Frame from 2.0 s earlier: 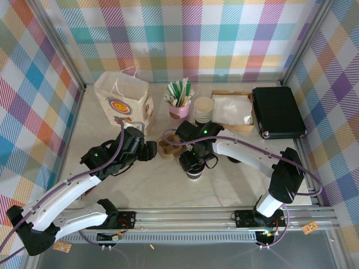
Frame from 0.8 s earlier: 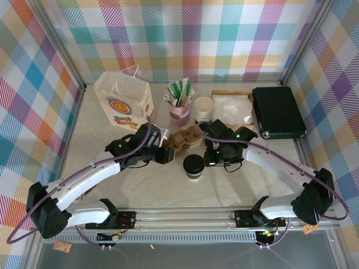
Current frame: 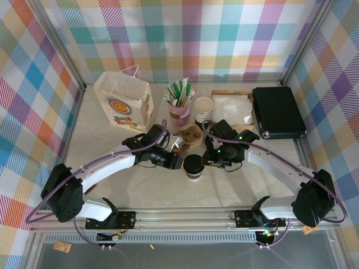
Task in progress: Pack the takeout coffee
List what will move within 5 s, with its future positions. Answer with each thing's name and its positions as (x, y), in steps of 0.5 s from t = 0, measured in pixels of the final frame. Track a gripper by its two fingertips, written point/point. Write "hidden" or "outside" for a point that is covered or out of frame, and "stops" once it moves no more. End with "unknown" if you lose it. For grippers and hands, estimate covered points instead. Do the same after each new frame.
robot's left gripper: (179, 164)/(182, 165) (181, 166)/(183, 167) (181, 167)/(183, 167) (181, 167)/(183, 167) (182, 162)/(184, 163) (177, 157)/(180, 158) (158, 150)/(162, 152) (155, 151)/(159, 152) (172, 156)/(176, 158) (181, 159)/(185, 160) (182, 162)/(185, 162)
robot's right gripper: (205, 164)/(210, 165) (204, 164)/(209, 165) (203, 164)/(208, 165) (203, 165)/(208, 166) (204, 164)/(210, 166) (194, 151)/(205, 152) (188, 166)/(199, 155) (188, 166)/(197, 154) (193, 160)/(204, 154) (194, 163)/(205, 161) (191, 162)/(201, 160)

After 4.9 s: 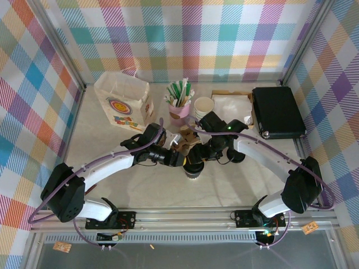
robot's left gripper: (182, 161)/(185, 162) (181, 163)/(184, 163) (181, 164)/(183, 165) (181, 165)/(183, 165) (181, 165)/(183, 166) (181, 159)/(184, 159) (176, 157)/(179, 158) (157, 149)/(161, 151) (153, 150)/(158, 152) stops
robot's right gripper: (191, 162)/(202, 160) (191, 162)/(201, 160) (191, 162)/(201, 161) (192, 164)/(201, 163) (192, 164)/(201, 163) (191, 166)/(201, 165) (190, 163)/(203, 161) (184, 168)/(197, 154) (186, 169)/(196, 155) (185, 170)/(195, 158) (188, 168)/(201, 161)

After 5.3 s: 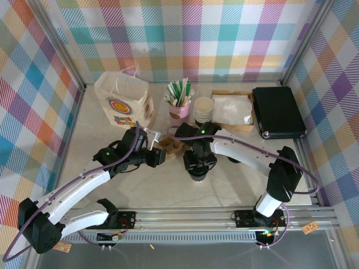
robot's left gripper: (161, 153)/(165, 155) (170, 157)/(174, 159) (180, 164)/(184, 165) (184, 164)/(187, 165) (186, 166)/(190, 167) (188, 166)/(191, 167) (188, 167)/(190, 167) (187, 167)/(189, 168) (188, 168)/(189, 168) (188, 168)/(189, 169) (187, 164)/(189, 165)
robot's right gripper: (191, 166)/(206, 163) (192, 168)/(210, 166) (212, 169)/(222, 170) (213, 168)/(220, 171) (209, 168)/(216, 171) (209, 169)/(216, 172) (209, 169)/(215, 173) (208, 170)/(215, 173) (208, 170)/(214, 174) (208, 170)/(214, 174) (207, 167)/(214, 170)

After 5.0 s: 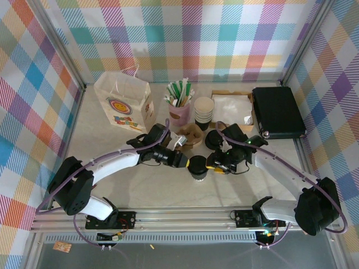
black lidded coffee cup: (198, 168) (199, 170) (201, 171) (201, 172) (200, 172) (200, 172) (200, 172) (200, 172) (200, 172) (200, 172) (216, 165)
robot's left gripper: (187, 164)/(189, 165) (187, 162)/(189, 163) (188, 159)/(190, 160) (189, 158)/(192, 159) (192, 160)/(195, 161) (177, 143)/(182, 145) (163, 141)/(171, 144) (154, 141)/(163, 143) (154, 141)/(163, 144) (153, 142)/(162, 144) (153, 137)/(162, 140)
robot's right gripper: (207, 167)/(214, 170) (208, 166)/(217, 169) (212, 171)/(222, 176) (210, 172)/(220, 178) (211, 172)/(221, 178) (209, 147)/(225, 147) (198, 159)/(215, 150) (193, 172)/(207, 159) (195, 175)/(207, 162) (196, 174)/(206, 164) (208, 165)/(222, 159)

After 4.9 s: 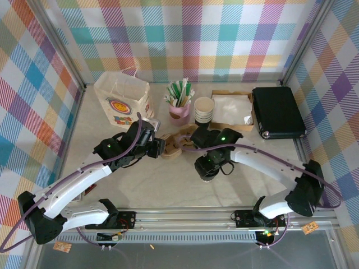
black lidded coffee cup: (208, 169) (247, 149) (275, 148) (275, 151) stops
robot's left gripper: (152, 140)/(161, 143) (163, 121)/(172, 124) (170, 114)/(180, 117) (170, 112)/(179, 116) (168, 111)/(178, 115) (168, 111)/(177, 114) (167, 111)/(177, 114) (168, 111)/(178, 114) (166, 112)/(177, 116) (157, 132)/(169, 135) (157, 133)/(168, 136)
robot's right gripper: (203, 170)/(215, 162) (243, 144)/(259, 146) (271, 141)/(285, 148) (273, 145)/(286, 152) (271, 147)/(285, 154) (270, 146)/(286, 155) (269, 147)/(288, 157) (276, 141)/(293, 150) (247, 134)/(267, 137) (230, 148)/(250, 152) (226, 149)/(244, 153)

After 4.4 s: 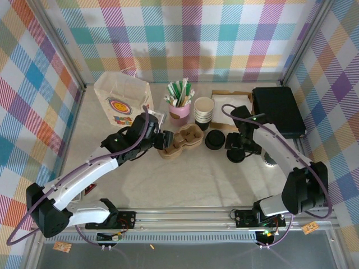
black plastic lid: (236, 154) (236, 154) (236, 154) (236, 154) (236, 154) (236, 154) (237, 152) (227, 141) (220, 137) (218, 137) (215, 138)
robot's left gripper: (158, 131)/(170, 134) (157, 133)/(168, 136) (157, 133)/(168, 136) (157, 133)/(168, 136) (158, 132)/(170, 135) (159, 133)/(170, 136) (159, 134)/(171, 137) (159, 133)/(171, 136) (156, 131)/(168, 134) (151, 127)/(164, 130) (114, 90)/(128, 87)
robot's right gripper: (232, 147)/(252, 151) (226, 149)/(244, 152) (228, 151)/(245, 155) (229, 152)/(244, 156) (229, 152)/(244, 156) (229, 152)/(243, 155) (231, 151)/(245, 153) (226, 138)/(239, 140) (209, 137)/(224, 137) (209, 136)/(228, 137) (206, 126)/(224, 126)

